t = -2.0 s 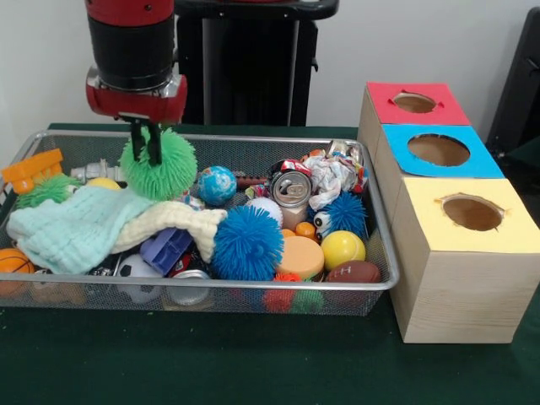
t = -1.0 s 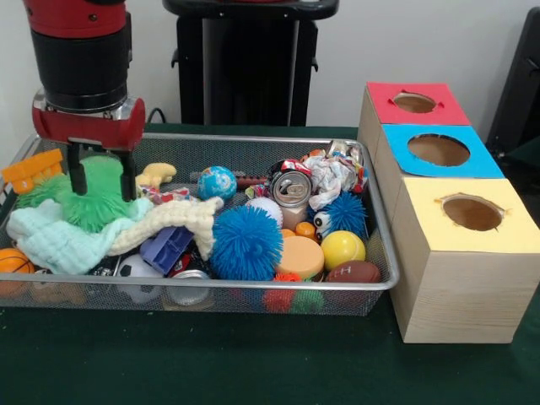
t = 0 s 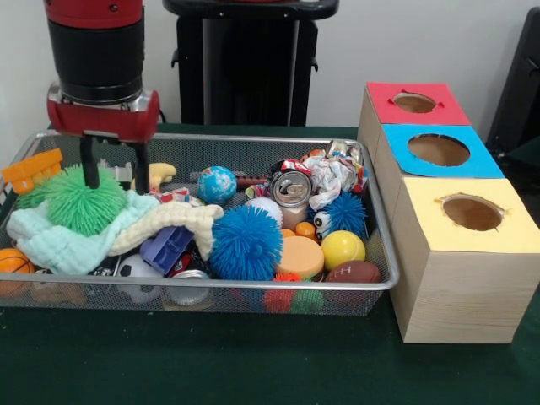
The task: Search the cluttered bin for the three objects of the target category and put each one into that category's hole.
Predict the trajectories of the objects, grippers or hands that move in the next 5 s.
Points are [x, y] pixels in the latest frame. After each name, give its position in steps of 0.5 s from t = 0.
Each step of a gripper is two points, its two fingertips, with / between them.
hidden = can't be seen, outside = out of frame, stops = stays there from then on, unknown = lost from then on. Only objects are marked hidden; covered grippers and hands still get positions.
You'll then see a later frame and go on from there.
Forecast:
gripper: [136, 192]/[100, 189] [193, 199]/[157, 198] [231, 224]/[197, 225] [239, 253]/[206, 255] [227, 238]/[193, 239] [222, 216]/[188, 216] [217, 202]/[185, 203] [213, 196]/[183, 196] [229, 208]/[201, 209] [243, 214]/[216, 216] [228, 219]/[200, 220]

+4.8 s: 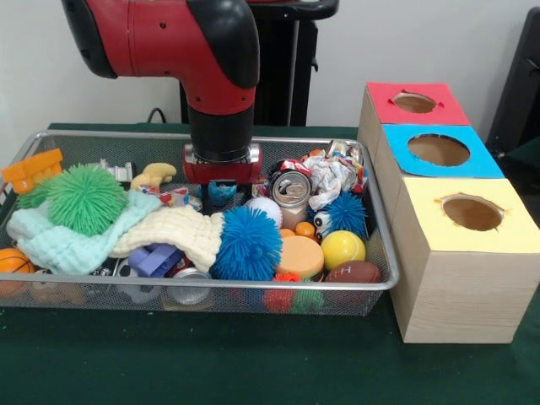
gripper: [236, 218]/[209, 219] [216, 219]/[187, 219] [216, 228]/[187, 228] [220, 241]/[192, 242] [206, 249]/[206, 249] [206, 249]/[206, 249] [209, 218]/[209, 218] [204, 204]/[204, 204] [201, 205]/[201, 205] [218, 221]/[187, 221] [218, 231]/[187, 232]

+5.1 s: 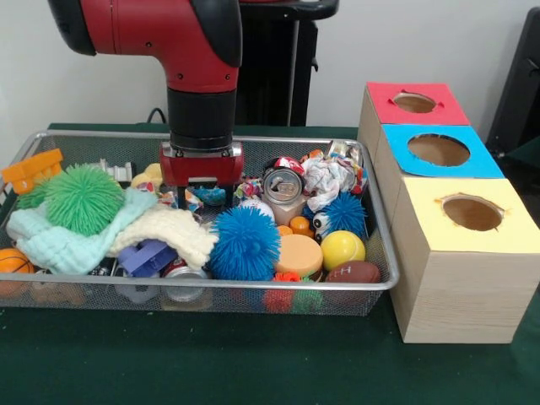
gripper: [216, 230]/[186, 232] [204, 204]/[174, 205] [149, 184]/[120, 183] [170, 178]/[141, 179] [213, 163]/[184, 165] [231, 160]/[203, 162] [246, 186]/[218, 189] [233, 208]/[204, 210] [220, 221]/[190, 222] [217, 241]/[187, 243] [206, 251]/[206, 251]

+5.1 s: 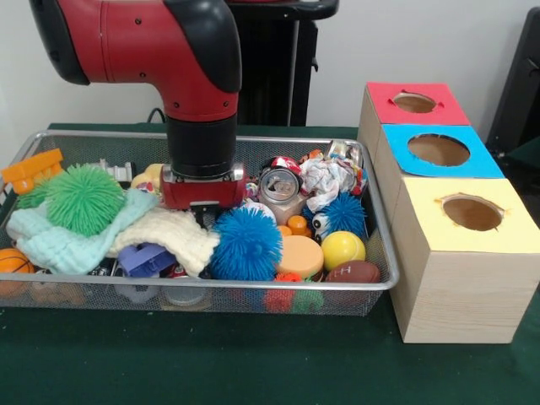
green spiky ball: [86, 200] [86, 200] [101, 195] [101, 204] stops
cream cloth: [166, 235] [170, 230] [207, 175] [305, 116] [315, 113] [303, 119] [271, 99] [216, 60] [201, 51] [181, 52] [144, 70]
mint green cloth: [78, 232] [78, 232] [98, 222] [115, 225] stops
gripper: [206, 251]/[206, 251] [210, 239]/[210, 239] [246, 132]/[246, 132] [304, 36]/[304, 36] [315, 7]/[315, 7] outside outside outside outside outside outside

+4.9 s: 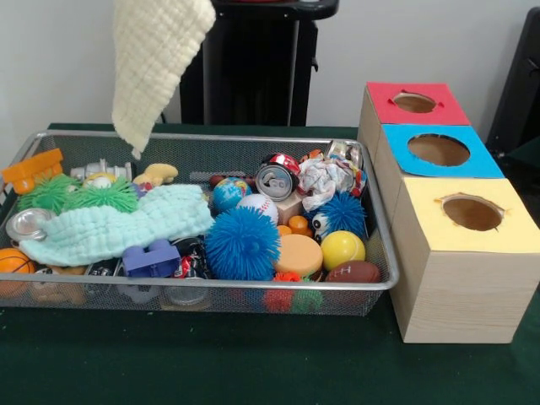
cream cloth: [156, 64] [95, 94] [105, 127] [116, 148] [121, 156] stops
gripper: outside outside [88, 25]/[71, 22] [100, 41]/[69, 36] [136, 74]/[104, 71] [200, 132]/[169, 133] [216, 192]/[186, 194] [211, 208]/[182, 210] [200, 209]/[177, 211] [186, 218]/[186, 218] [176, 189]/[176, 189]

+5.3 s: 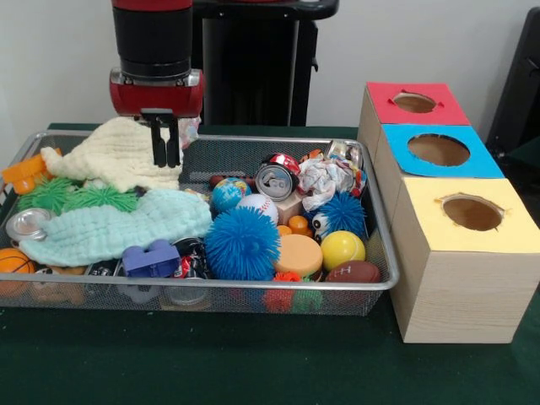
mint green cloth: [117, 227] [117, 227] [117, 227] [117, 227] [116, 229] [116, 229] [128, 210] [180, 159] [239, 123] [242, 140] [242, 156]
gripper: [163, 167]/[162, 167] [177, 165]/[144, 165] [183, 170]/[150, 170] [197, 200]/[165, 201] [191, 241]/[172, 243] [193, 242]/[193, 242] [190, 202]/[190, 202] [234, 76]/[234, 76] [267, 48]/[267, 48] [264, 73]/[264, 73] [268, 114]/[268, 114]

